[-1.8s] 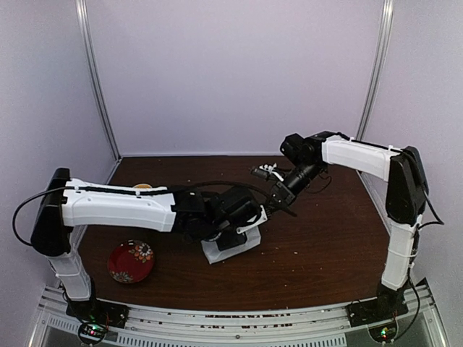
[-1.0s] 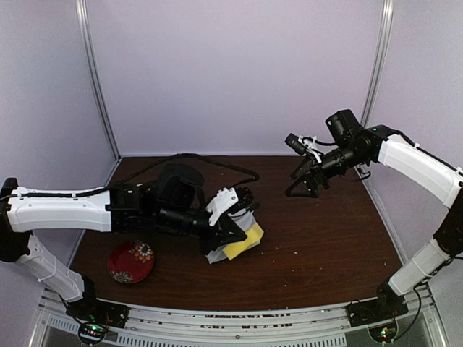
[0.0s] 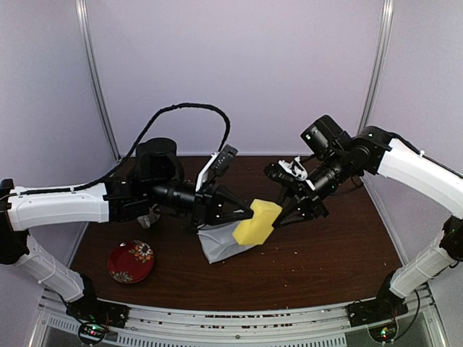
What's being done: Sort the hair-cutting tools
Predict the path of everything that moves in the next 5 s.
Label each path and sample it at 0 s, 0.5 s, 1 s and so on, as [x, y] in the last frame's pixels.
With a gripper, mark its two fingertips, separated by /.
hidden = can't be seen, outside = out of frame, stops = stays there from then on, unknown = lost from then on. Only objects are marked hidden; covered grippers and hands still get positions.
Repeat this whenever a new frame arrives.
yellow sponge: [257, 222] [251, 219] [247, 216] [237, 206] [224, 202] [208, 209] [206, 211] [207, 212] [222, 213] [237, 215] [244, 219]
white zippered pouch: [229, 236] [229, 236] [229, 236] [229, 236] [229, 236] [229, 236] [229, 236] [230, 238] [238, 242] [246, 246] [251, 249]
robot's left gripper: [252, 213]/[252, 214] [244, 204]/[246, 219] [248, 213]/[255, 225] [253, 216]/[253, 217] [227, 206]/[227, 207] [210, 212]/[210, 212] [208, 213]/[209, 214] [207, 216]/[207, 216] [216, 221]/[217, 222] [236, 218]/[237, 219] [249, 221]/[250, 222]
robot's right gripper: [273, 225]/[270, 220] [263, 219]/[263, 219] [261, 219]/[261, 219] [264, 225]/[259, 205] [252, 196]/[263, 188] [247, 205]/[253, 203] [246, 208]/[253, 207] [252, 211]/[252, 211] [258, 197]/[258, 197] [263, 205]/[263, 204] [264, 211]/[264, 211]

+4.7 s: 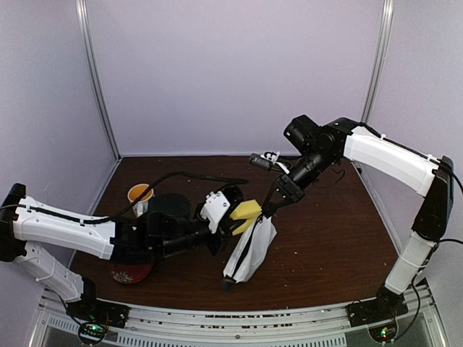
yellow sponge: [244, 216] [243, 222] [243, 228] [241, 227] [244, 233] [246, 237] [247, 239] [253, 240] [260, 241] [256, 242] [249, 241]
robot's left gripper: [243, 218]/[244, 219] [255, 224]/[256, 225] [246, 229]/[247, 230] [238, 229]/[238, 230] [241, 231]/[242, 232] [246, 246]/[247, 247] [243, 238]/[244, 239] [252, 240]/[253, 241] [260, 242]/[261, 243] [251, 240]/[251, 240] [243, 239]/[244, 239]
robot's right gripper: [264, 209]/[264, 209] [264, 212]/[264, 211] [264, 214]/[264, 214] [263, 216]/[263, 215] [264, 216]/[264, 216] [264, 216]/[265, 216] [265, 216]/[265, 216] [265, 217]/[265, 217] stops

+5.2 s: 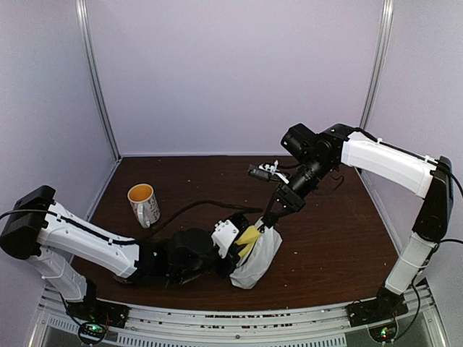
yellow sponge: [247, 241] [249, 243] [251, 245] [246, 245] [243, 245] [250, 247] [252, 248] [252, 248] [251, 248] [252, 250] [246, 247]
robot's left gripper: [244, 243]/[245, 244] [248, 251]/[249, 251] [249, 250]/[250, 251] [243, 250]/[244, 250] [237, 247]/[238, 247] [254, 252]/[255, 253] [252, 252]/[253, 253] [251, 251]/[251, 251] [252, 252]/[253, 252] [253, 253]/[254, 254] [245, 247]/[246, 247]
robot's right gripper: [265, 220]/[265, 220] [265, 220]/[265, 220] [265, 221]/[265, 221] [264, 220]/[264, 220] [264, 220]/[264, 219] [266, 217]/[268, 213] [279, 226]/[285, 222] [266, 247]/[274, 242] [266, 244]/[274, 240] [263, 241]/[265, 241] [267, 230]/[267, 230]

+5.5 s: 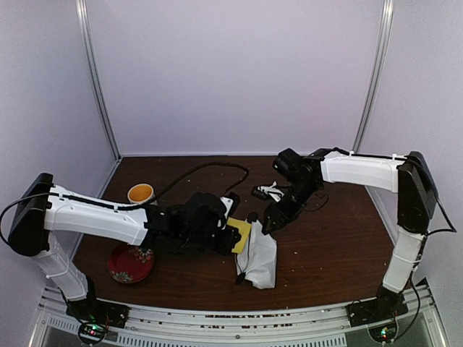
yellow sponge: [237, 234] [238, 232] [241, 233] [227, 229] [211, 225] [202, 228] [194, 234] [198, 240] [206, 250] [213, 255] [215, 253]
white zippered pouch: [257, 254] [256, 256] [254, 262] [252, 263] stops
robot's left gripper: [238, 237]/[239, 237] [240, 235]/[241, 236] [240, 236]/[241, 236] [243, 239]/[244, 240] [222, 220]/[223, 220] [187, 228]/[188, 228] [185, 231]/[186, 231] [200, 237]/[201, 237] [210, 255]/[211, 255] [210, 253]/[220, 254] [226, 252]/[238, 253]
robot's right gripper: [264, 233]/[272, 228] [261, 236]/[261, 236] [261, 238]/[261, 238] [267, 230]/[270, 230] [271, 235]/[267, 224] [255, 258]/[245, 246] [252, 258]/[251, 258] [255, 247]/[251, 240] [246, 237]/[245, 223] [256, 196]/[261, 181] [276, 186]/[285, 171]

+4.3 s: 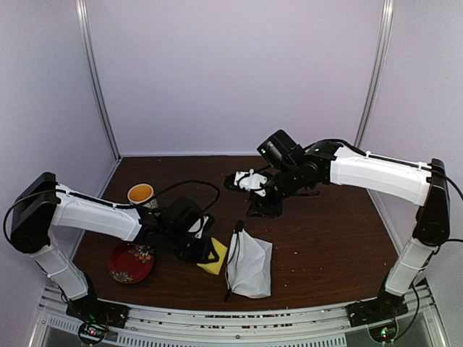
white zippered pouch: [250, 263] [250, 263] [250, 263] [251, 260] [263, 255] [274, 264] [270, 261] [267, 258] [265, 255] [264, 252] [262, 248]
robot's left gripper: [213, 259]/[218, 259] [221, 244]/[235, 245] [225, 259]/[238, 261] [236, 256]/[236, 256] [267, 233]/[268, 233] [267, 247]/[267, 247] [257, 240]/[266, 245] [239, 255]/[248, 257] [253, 235]/[253, 235] [257, 230]/[258, 230] [253, 228]/[253, 228]
robot's right gripper: [248, 215]/[251, 200] [272, 182]/[281, 168] [278, 187]/[286, 172] [280, 184]/[295, 163] [296, 219]/[295, 200] [299, 248]/[296, 227] [282, 248]/[279, 227] [280, 245]/[277, 224] [281, 243]/[279, 223] [276, 241]/[275, 220] [269, 237]/[269, 234]

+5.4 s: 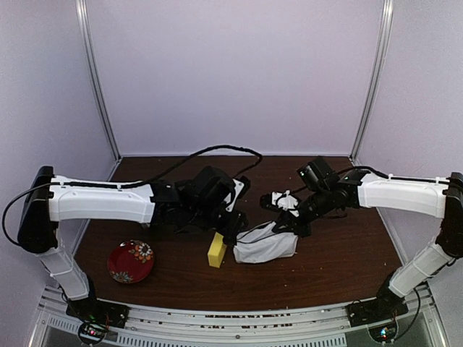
yellow sponge: [218, 249] [217, 250] [216, 251] [217, 251] [217, 251] [216, 251] [215, 250] [232, 233] hidden hidden [273, 248]
white zippered pouch: [265, 244] [268, 247] [268, 248] [268, 248] [268, 249] [268, 249] [268, 245] [274, 241] [277, 250] stops
robot's left gripper: [236, 219]/[247, 225] [218, 240]/[232, 244] [212, 244]/[226, 247] [214, 236]/[228, 238] [210, 243]/[224, 247] [218, 251]/[221, 252] [215, 250]/[217, 251] [232, 231]/[232, 232] [264, 245]/[265, 246] [276, 253]/[276, 254] [269, 244]/[269, 246]
robot's right gripper: [273, 231]/[273, 231] [277, 239]/[277, 239] [277, 239]/[278, 238] [277, 240]/[277, 239] [277, 240]/[277, 240] [272, 239]/[273, 235] [267, 231]/[267, 231] [273, 235]/[273, 235] [272, 240]/[272, 240] stops

